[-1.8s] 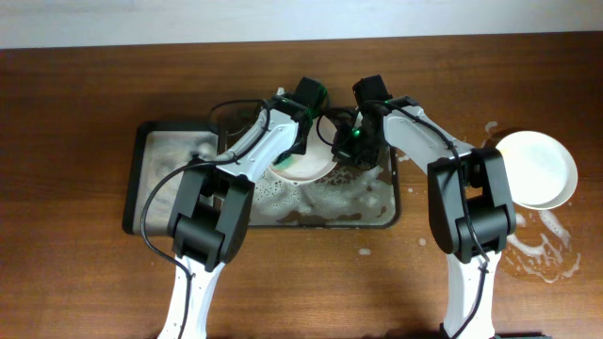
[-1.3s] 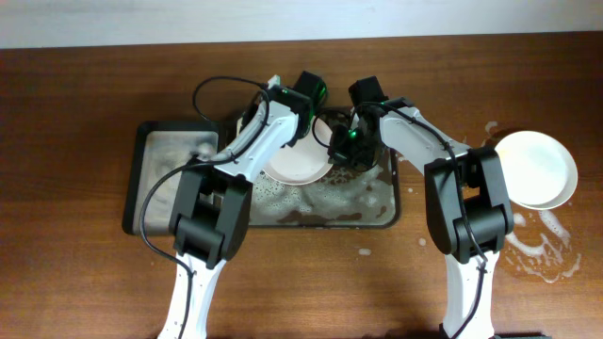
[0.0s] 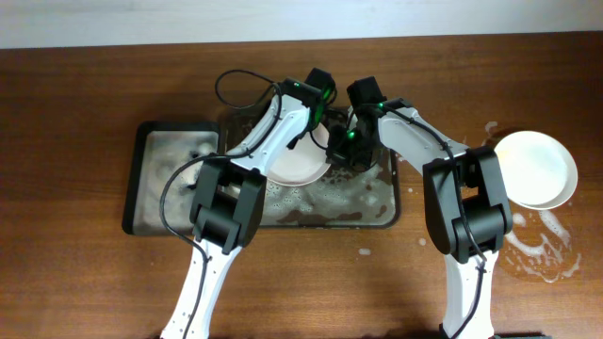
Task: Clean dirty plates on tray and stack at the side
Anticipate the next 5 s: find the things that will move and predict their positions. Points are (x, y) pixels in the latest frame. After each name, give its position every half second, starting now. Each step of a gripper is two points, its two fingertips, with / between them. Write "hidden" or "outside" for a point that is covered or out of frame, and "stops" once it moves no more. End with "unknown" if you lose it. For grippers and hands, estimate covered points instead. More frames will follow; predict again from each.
pink plate: (296, 151) (349, 115) (382, 93) (380, 95) (377, 105) (372, 115) (446, 114) (566, 167) (542, 167) (533, 168) (534, 169)
green and yellow sponge: hidden hidden (241, 122) (245, 129) (247, 129) (247, 128) (247, 128) (247, 128) (245, 128) (196, 137) (175, 170)
robot's left gripper: (263, 129)/(263, 129) (240, 100)/(240, 100) (242, 102)/(242, 102) (245, 112)/(245, 112) (250, 111)/(250, 111) (250, 111)/(250, 111) (250, 110)/(250, 110) (250, 110)/(250, 110) (250, 110)/(250, 110) (208, 119)/(208, 119) (167, 153)/(167, 153)
robot's right gripper: (329, 162)/(330, 162) (359, 167)/(359, 167) (409, 105)/(409, 105) (410, 104)/(411, 104) (398, 118)/(399, 118) (403, 127)/(403, 127) (490, 131)/(490, 131) (591, 206)/(591, 206) (558, 182)/(572, 212) (478, 114)/(515, 141) (397, 135)/(440, 145)

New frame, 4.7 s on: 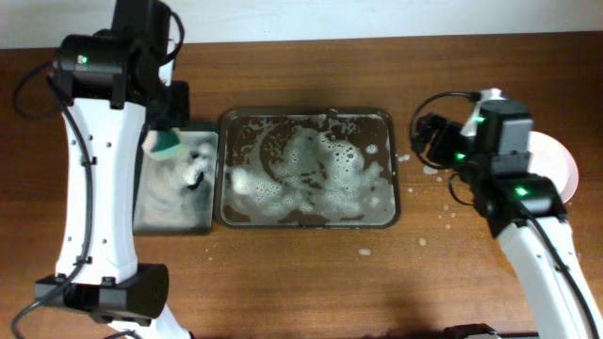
green and yellow sponge: (164, 142) (182, 189) (187, 184) stops
robot's left gripper: (166, 120)/(166, 120) (170, 169)/(186, 170) (148, 101)/(199, 103) (150, 101)/(200, 104) (150, 101)/(201, 104) (150, 102)/(201, 104) (150, 102)/(201, 104) (124, 108)/(181, 111) (136, 202)/(191, 200) (146, 215)/(198, 213) (149, 215)/(201, 214)
robot's right gripper: (419, 122)/(463, 138) (396, 136)/(440, 145) (408, 127)/(460, 128) (439, 116)/(500, 114) (432, 185)/(488, 174) (431, 197)/(488, 186) (410, 211)/(458, 200) stops

